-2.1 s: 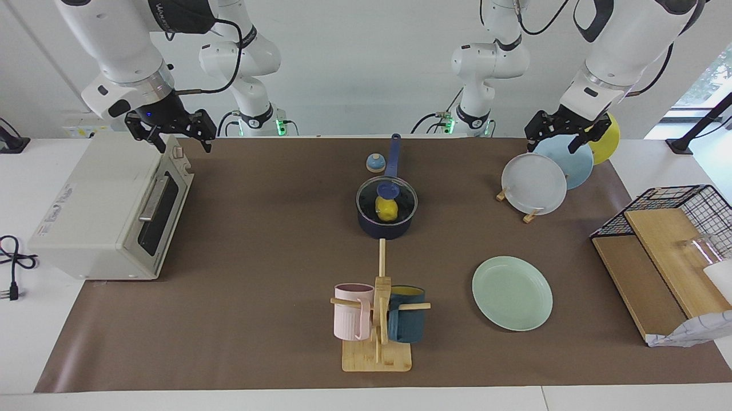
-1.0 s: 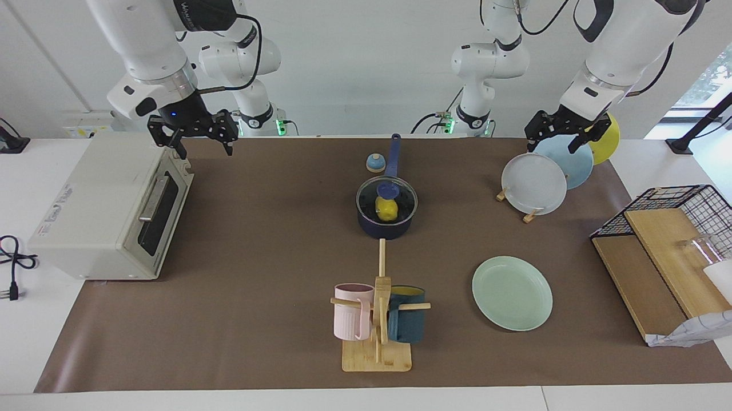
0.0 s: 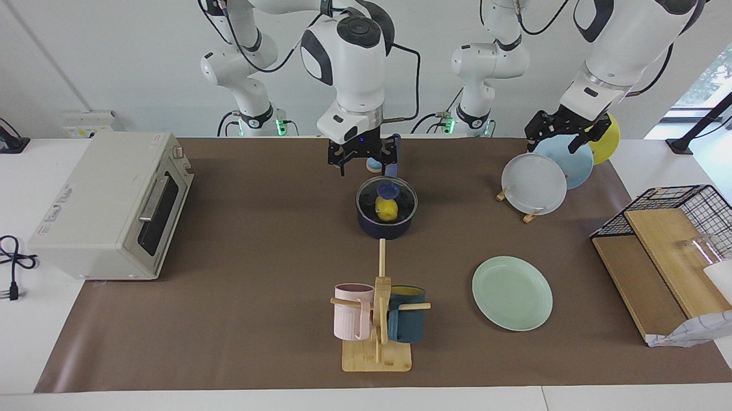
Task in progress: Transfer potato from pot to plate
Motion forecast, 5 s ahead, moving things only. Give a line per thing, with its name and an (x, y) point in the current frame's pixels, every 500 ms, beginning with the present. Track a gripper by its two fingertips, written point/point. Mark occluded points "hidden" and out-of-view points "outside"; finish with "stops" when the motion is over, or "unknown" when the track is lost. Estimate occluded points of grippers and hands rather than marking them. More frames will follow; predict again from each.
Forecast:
glass lid with blue knob: (387, 199) (387, 199) (387, 199) (387, 199) (387, 199) (387, 199) (387, 199) (387, 199) (368, 207) (290, 230) (230, 239)
robot's left gripper: (532, 149)/(571, 149) (532, 149)/(570, 149) (531, 149)/(569, 149) (531, 149)/(569, 149) (531, 148)/(569, 149) (529, 148)/(567, 149) (529, 148)/(567, 149) (529, 148)/(567, 149) (526, 149)/(564, 149) (483, 156)/(520, 155) (417, 165)/(449, 160)
robot's right gripper: (345, 174)/(382, 174) (373, 193)/(406, 192) (372, 197)/(403, 197) (368, 194)/(399, 194) (370, 193)/(401, 192) (370, 193)/(401, 192) (375, 196)/(397, 195) (375, 195)/(397, 195) (365, 199)/(388, 198) (275, 224)/(301, 221) (199, 235)/(224, 230)

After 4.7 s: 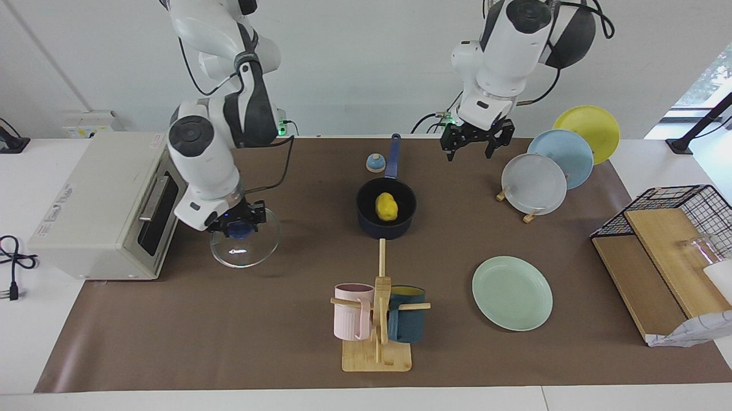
glass lid with blue knob: (244, 240) (220, 238) (224, 235) stops
yellow potato: (387, 207) (387, 207) (387, 207) (387, 207) (387, 207) (387, 207) (387, 207) (392, 203) (421, 197) (491, 237) (513, 282)
robot's left gripper: (454, 158)/(489, 155) (400, 172)/(432, 166) (379, 198)/(408, 192) (374, 203)/(402, 198) (370, 203)/(398, 198) (369, 204)/(397, 199) (374, 205)/(392, 202) (376, 203)/(393, 200) (406, 194)/(426, 189) (483, 227)/(505, 225) (504, 276)/(524, 276)
robot's right gripper: (231, 234)/(257, 229) (201, 235)/(224, 230) (210, 233)/(232, 228) (210, 232)/(234, 226) (198, 230)/(232, 222) (176, 195)/(215, 189) (165, 164)/(207, 160) (168, 168)/(210, 164) (169, 166)/(211, 162) (155, 163)/(197, 161) (155, 157)/(197, 155)

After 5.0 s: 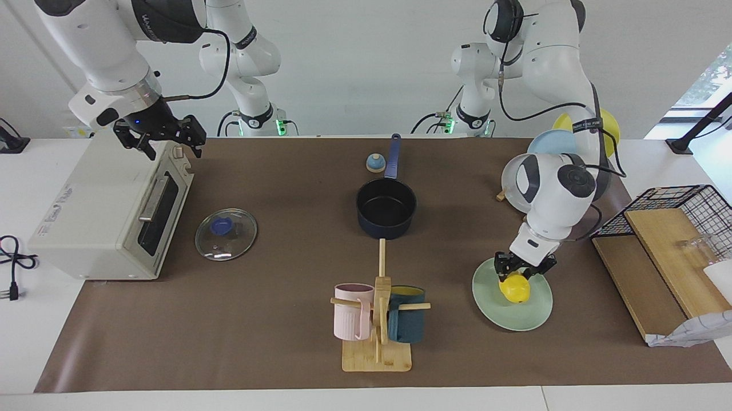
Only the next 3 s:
robot's left gripper: (503, 279)/(523, 278) (500, 281)/(520, 281) (510, 264)/(545, 264) (548, 187)/(586, 186) (543, 155)/(581, 154) (541, 147)/(580, 146) (542, 148)/(581, 147)

